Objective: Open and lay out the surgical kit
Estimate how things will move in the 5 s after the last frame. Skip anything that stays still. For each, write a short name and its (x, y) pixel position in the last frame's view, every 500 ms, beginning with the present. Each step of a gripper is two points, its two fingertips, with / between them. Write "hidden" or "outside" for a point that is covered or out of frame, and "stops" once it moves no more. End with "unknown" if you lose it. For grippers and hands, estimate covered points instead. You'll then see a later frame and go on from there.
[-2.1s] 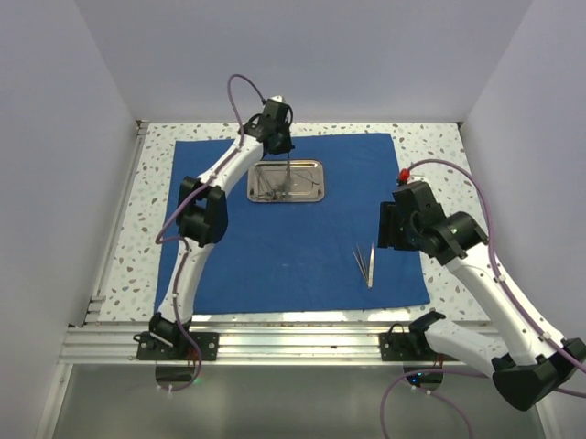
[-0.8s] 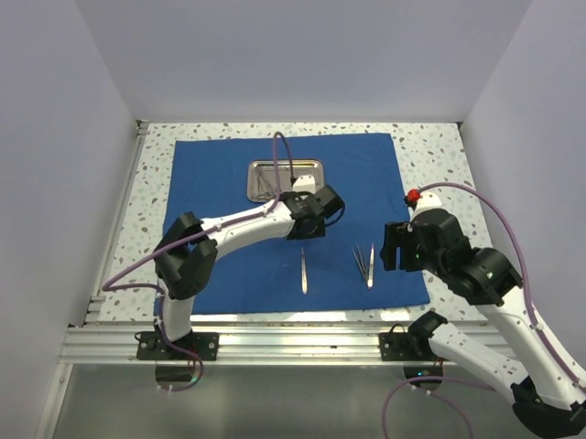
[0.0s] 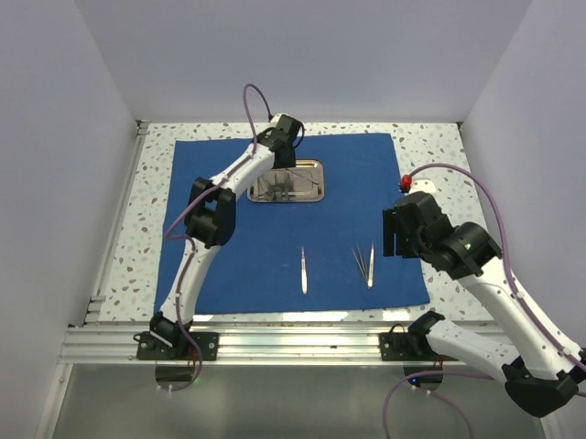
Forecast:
steel scalpel handle: (283, 182) (283, 182) (283, 182) (282, 181) (278, 178) (286, 187) (302, 210) hidden (308, 219) stops
robot's left gripper: (277, 166)/(288, 165) (281, 166)/(288, 166) (284, 166)/(284, 166) (284, 162)/(284, 162) (280, 140)/(280, 140) (294, 168)/(294, 168) (303, 209)/(304, 209) (308, 218)/(318, 224) (313, 213)/(321, 221) (315, 218)/(321, 225) (318, 218)/(324, 226)

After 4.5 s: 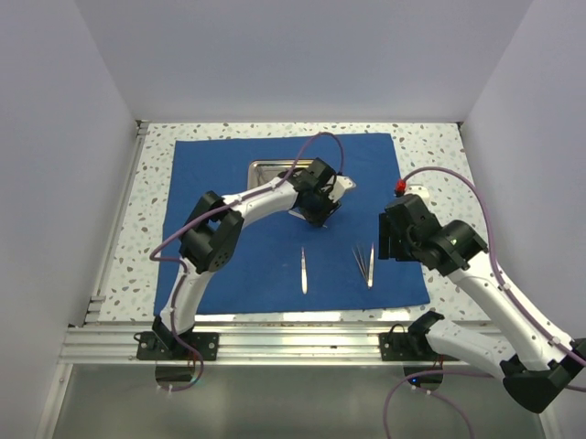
steel scalpel handle: (308, 219) (310, 218) (311, 217) (313, 218) (313, 221) (305, 217) (305, 216) (305, 216) (301, 215) (299, 214) (307, 240)
robot's left gripper: (315, 218)/(321, 226) (319, 217)/(325, 225) (322, 218)/(327, 225) (329, 222)/(329, 222) (329, 218)/(329, 218) (314, 200)/(314, 200) (308, 234)/(310, 235) (301, 209)/(317, 215) (292, 203)/(302, 207) (303, 211)/(304, 211) (308, 221)/(308, 221)
robot's right gripper: (384, 248)/(409, 248) (383, 247)/(408, 247) (382, 248)/(407, 247) (380, 248)/(405, 247) (378, 247)/(402, 246) (375, 245)/(399, 244) (372, 252)/(396, 251) (376, 257)/(399, 255) (380, 254)/(404, 252) (379, 253)/(403, 251) (375, 252)/(399, 249)

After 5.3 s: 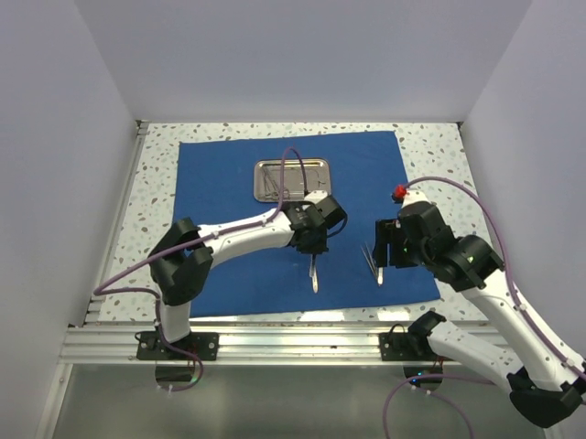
steel scalpel handle: (313, 260) (311, 272) stops
robot's left gripper: (316, 250)/(316, 250) (304, 254)/(328, 254) (280, 191)/(301, 188) (280, 179)/(299, 174) (288, 169)/(304, 163) (298, 165)/(306, 161) (306, 164)/(306, 164) (307, 166)/(307, 166) (300, 161)/(300, 161) (296, 173)/(296, 173) (307, 183)/(318, 182)
robot's right gripper: (374, 254)/(398, 251) (378, 257)/(401, 254) (385, 255)/(410, 253) (396, 250)/(422, 250) (400, 248)/(426, 249) (401, 249)/(427, 249) (401, 249)/(428, 249) (402, 248)/(429, 248) (401, 246)/(427, 246) (395, 247)/(420, 247) (391, 250)/(416, 249)

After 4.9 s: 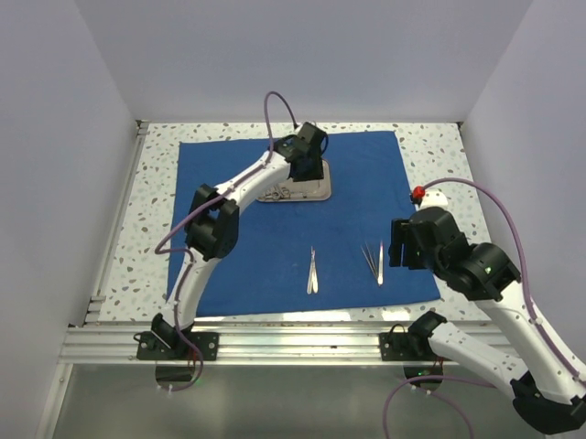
steel scalpel handle: (319, 180) hidden hidden (311, 181) (302, 185) (296, 178) hidden (320, 267) stops
robot's left gripper: (306, 179)/(318, 178) (296, 194)/(307, 193) (299, 192)/(309, 192) (301, 193)/(302, 193) (300, 191)/(301, 191) (298, 188)/(299, 188) (314, 267)/(316, 267) (310, 266)/(328, 266) (267, 171)/(280, 168) (262, 175)/(271, 173) (272, 176)/(280, 175)
robot's right gripper: (391, 250)/(416, 249) (392, 251)/(417, 250) (390, 251)/(416, 249) (390, 251)/(415, 249) (389, 251)/(415, 248) (388, 251)/(413, 248) (386, 255)/(410, 251) (387, 257)/(411, 253) (388, 251)/(413, 250) (384, 243)/(408, 244) (380, 241)/(405, 242)

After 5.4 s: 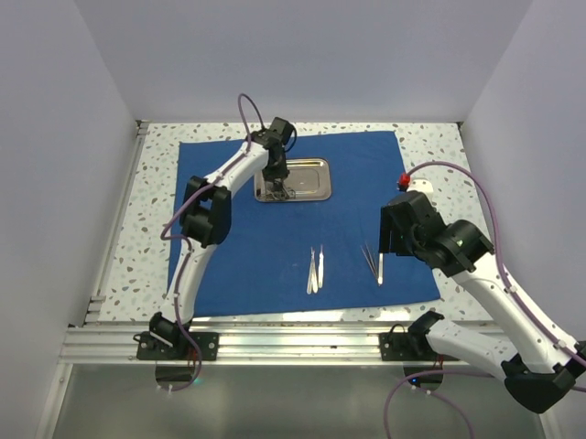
steel surgical scissors: (281, 186) (277, 186) (284, 183) (259, 224) (245, 258) (243, 265) stops
steel surgical scissors: (273, 185) (269, 184) (269, 184) (269, 184) (269, 184) (269, 184) (269, 184) (270, 184) (272, 182) (270, 166) (252, 194)
ring-handled steel forceps: (277, 187) (278, 187) (279, 187) (279, 187) (279, 187) (279, 187) (281, 187) (289, 184) stops
robot's left gripper: (275, 182)/(281, 181) (277, 184)/(277, 184) (284, 176)/(284, 176) (271, 196)/(271, 196) (238, 250)/(243, 249) (247, 196)/(261, 196) (275, 163)/(286, 164) (272, 164)/(280, 165) (276, 165)/(276, 165) (275, 156)/(275, 156) (259, 172)/(259, 172)
robot's right gripper: (384, 240)/(409, 241) (385, 243)/(410, 243) (382, 241)/(407, 241) (373, 244)/(397, 243) (361, 251)/(383, 249) (361, 250)/(383, 249) (377, 245)/(400, 245) (384, 244)/(408, 245) (381, 241)/(405, 241) (378, 239)/(402, 239) (367, 246)/(389, 246)

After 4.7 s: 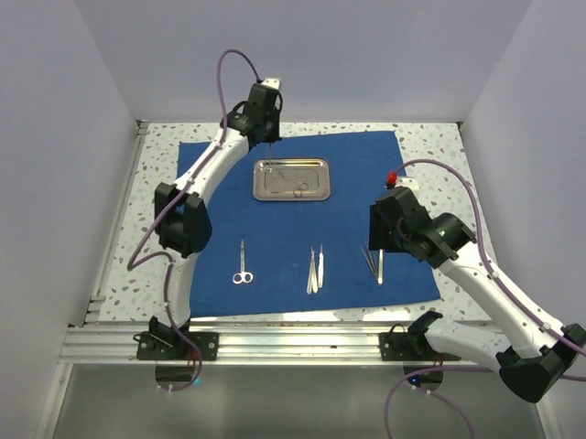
steel surgical scissors: (268, 158) (249, 212) (243, 251) (240, 267) stops
ring-handled steel forceps: (292, 184) (292, 184) (292, 184) (292, 184) (292, 184) (276, 185) (280, 186) (289, 188) stops
robot's left gripper: (273, 137)/(273, 137) (247, 226)/(247, 226) (247, 209)/(262, 209) (283, 174)/(293, 173) (277, 177)/(285, 176) (274, 169)/(274, 169) (272, 160)/(272, 160) (283, 146)/(292, 146) (320, 179)/(332, 185) (306, 181)/(317, 189) (301, 181)/(313, 190)
robot's right gripper: (373, 240)/(397, 240) (360, 249)/(382, 248) (361, 249)/(382, 248) (381, 249)/(404, 248) (383, 249)/(407, 246) (383, 248)/(408, 246) (382, 248)/(407, 246) (378, 248)/(401, 246) (382, 249)/(406, 248) stops

